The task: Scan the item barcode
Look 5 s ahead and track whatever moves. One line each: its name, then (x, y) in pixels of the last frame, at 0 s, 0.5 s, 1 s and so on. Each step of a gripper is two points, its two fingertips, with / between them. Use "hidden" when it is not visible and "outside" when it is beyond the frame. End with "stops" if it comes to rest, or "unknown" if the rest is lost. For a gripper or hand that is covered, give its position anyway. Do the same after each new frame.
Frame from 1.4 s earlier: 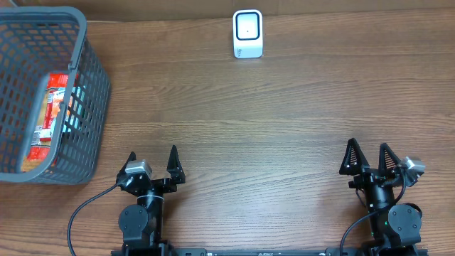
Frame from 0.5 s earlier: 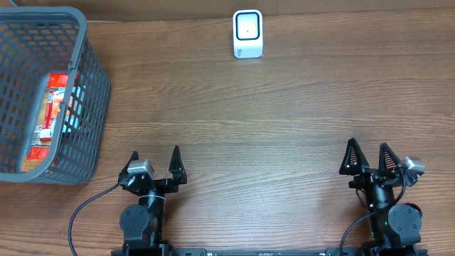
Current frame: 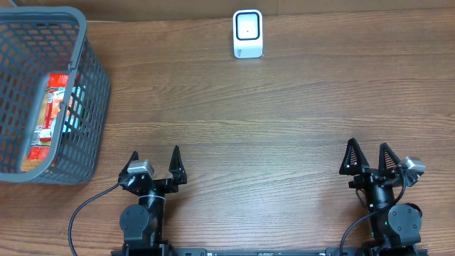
robot's left gripper: (142, 153)/(175, 149) (142, 153)/(175, 149) (142, 153)/(175, 149) (142, 153)/(175, 149) (142, 153)/(175, 149) (142, 153)/(175, 149) (142, 153)/(175, 149) (142, 153)/(175, 149) (142, 153)/(175, 149) (142, 153)/(175, 149) (150, 152)/(184, 152)

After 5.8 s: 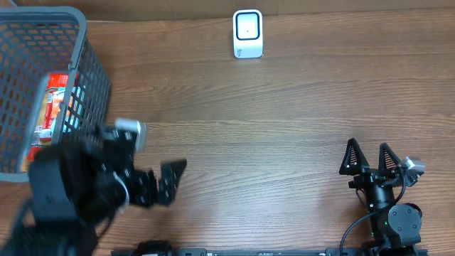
teal wipes packet: (68, 110) (68, 110) (68, 110) (68, 110) (68, 110) (68, 110) (68, 110) (68, 110) (68, 108) (61, 102) (70, 88)
small orange packet: (62, 104) (62, 104) (62, 104) (62, 104) (62, 104) hidden hidden hidden hidden (57, 87) (66, 79)
robot's left gripper: (140, 154)/(184, 160) (97, 78)/(146, 72) outside/(47, 66) (1, 123)/(36, 97) (23, 117)/(54, 98) (48, 116)/(75, 103) (56, 109)/(86, 102) (61, 116)/(91, 110) (67, 114)/(92, 110) (72, 113)/(87, 110) (18, 70)/(38, 65)

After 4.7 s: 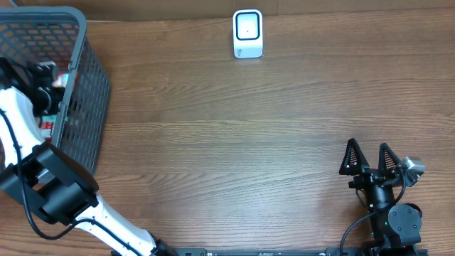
teal wipes packet: (57, 98) (78, 82) (100, 66) (148, 74) (214, 99) (280, 124) (298, 132) (304, 134) (309, 137) stops
small orange packet: (57, 87) (72, 74) (86, 61) hidden hidden hidden hidden hidden hidden hidden hidden
jar with green lid: hidden hidden (139, 70) (172, 85) (227, 109) (282, 132) hidden hidden hidden hidden hidden
robot's left gripper: (61, 104)/(77, 101) outside/(17, 40) (74, 61)/(93, 53) (186, 79)/(207, 79) (262, 115)/(280, 117) (285, 128)/(303, 129) (297, 137)/(314, 139) (296, 138)/(319, 141) (291, 138)/(326, 142) (296, 128)/(333, 137) (301, 132)/(323, 137)

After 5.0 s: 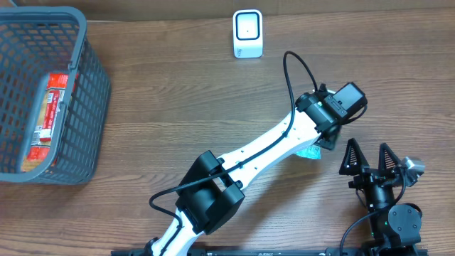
teal wipes packet: (309, 137) (306, 137) (280, 122) (275, 123) (274, 127) (278, 132) (280, 135) (280, 135) (281, 139) (282, 147) (282, 149)
robot's left gripper: (301, 132)/(323, 137) (305, 132)/(313, 134) (286, 113)/(292, 114) (248, 107)/(256, 107) (261, 105)/(264, 106) (258, 136)/(261, 137) (245, 160)/(259, 162) (245, 145)/(267, 147) (274, 111)/(275, 111) (273, 133)/(274, 133) (264, 108)/(266, 109)

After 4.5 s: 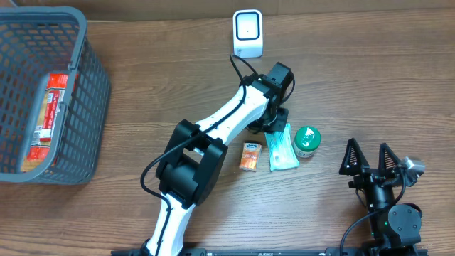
robot's left gripper: (273, 133)/(274, 133) (264, 108)/(266, 109) (204, 99)/(211, 98) (182, 100)/(208, 97) (106, 80)/(147, 67) (36, 93)/(76, 70) outside/(30, 76) (21, 114)/(56, 101) (39, 120)/(71, 112) (41, 126)/(71, 119) (47, 126)/(67, 119)

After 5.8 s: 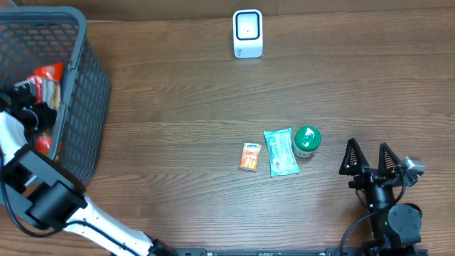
spaghetti pack with red ends: (48, 114) (10, 73) (84, 68) (153, 105) (206, 154) (212, 162) (216, 163) (218, 164) (218, 164) (221, 164) (223, 164)
thin red stick packet: (36, 103) hidden (95, 55) hidden hidden hidden hidden (197, 156) (188, 156) hidden hidden
robot's left gripper: (50, 114)/(52, 113) outside (75, 57)/(78, 56) (177, 120)/(180, 120) (208, 157)/(210, 156) (212, 163)/(215, 162) (204, 168)/(231, 163) (196, 145)/(230, 142) (165, 138)/(180, 136) (203, 169)/(203, 169) (222, 175)/(222, 175)

